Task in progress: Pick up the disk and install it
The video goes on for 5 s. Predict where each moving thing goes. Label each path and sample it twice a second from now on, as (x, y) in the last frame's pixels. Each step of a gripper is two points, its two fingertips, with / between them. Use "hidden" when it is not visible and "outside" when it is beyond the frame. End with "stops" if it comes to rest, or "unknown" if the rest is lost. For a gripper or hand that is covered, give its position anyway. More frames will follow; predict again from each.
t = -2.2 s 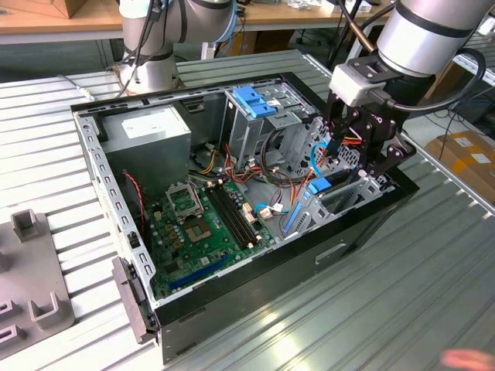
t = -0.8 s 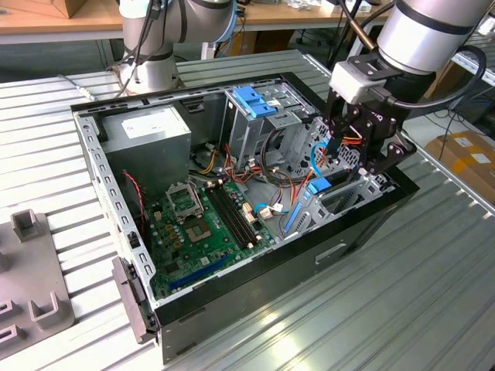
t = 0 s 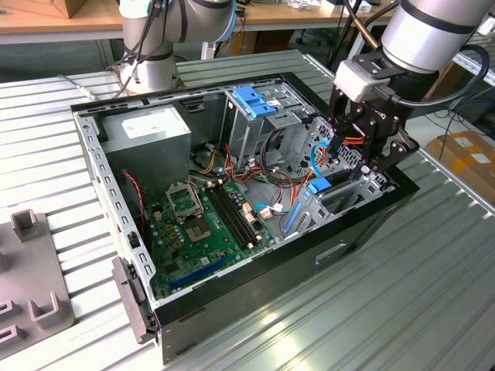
gripper: (334, 150)/(355, 174) (335, 147)/(355, 170) (334, 146)/(354, 169) (334, 146)/(354, 169) (338, 153)/(348, 164) (342, 157)/(344, 160) (341, 157)/(344, 160) (341, 157)/(343, 160) (342, 158)/(342, 158) (342, 158)/(342, 158) (338, 154)/(341, 157)

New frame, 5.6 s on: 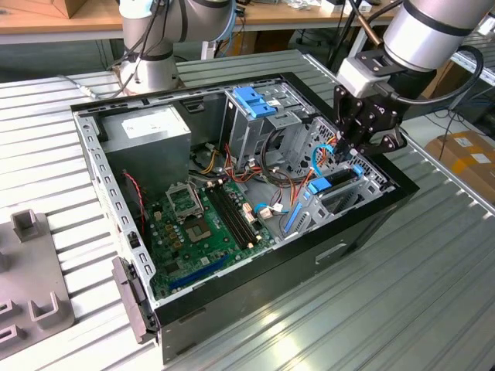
gripper: (339, 150)/(345, 157) (339, 152)/(345, 159) (339, 152)/(345, 159) (340, 153)/(344, 158) (341, 154)/(343, 157) (340, 154)/(343, 157) (336, 157)/(339, 159) (339, 157)/(341, 160) (340, 161)/(343, 164) stops

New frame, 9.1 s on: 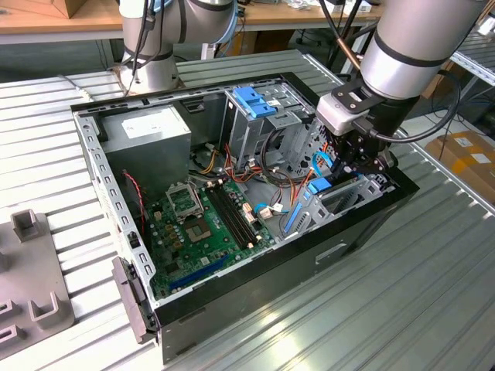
gripper: (338, 169)/(341, 172) (338, 169)/(340, 172) (335, 166)/(343, 175) (336, 165)/(344, 174) (338, 161)/(346, 170) (338, 161)/(346, 170) (339, 161)/(347, 170) (340, 160)/(348, 169) (340, 161)/(348, 169) stops

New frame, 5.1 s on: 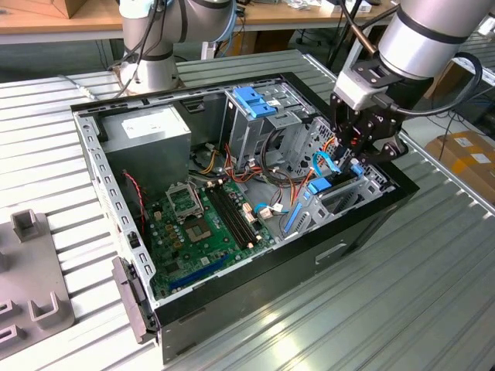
gripper: (338, 157)/(346, 165) (340, 154)/(348, 162) (340, 153)/(348, 162) (340, 153)/(348, 162) (341, 153)/(349, 161) (343, 152)/(351, 160) (343, 151)/(352, 159) (344, 149)/(353, 157) (347, 145)/(356, 153) stops

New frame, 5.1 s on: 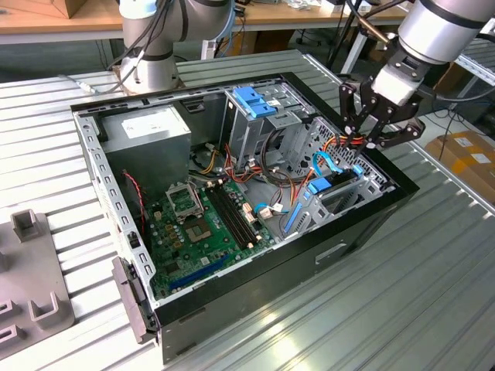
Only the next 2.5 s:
gripper: (348, 144)/(358, 151) (349, 140)/(360, 147) (350, 140)/(360, 146) (355, 137)/(365, 144) stops

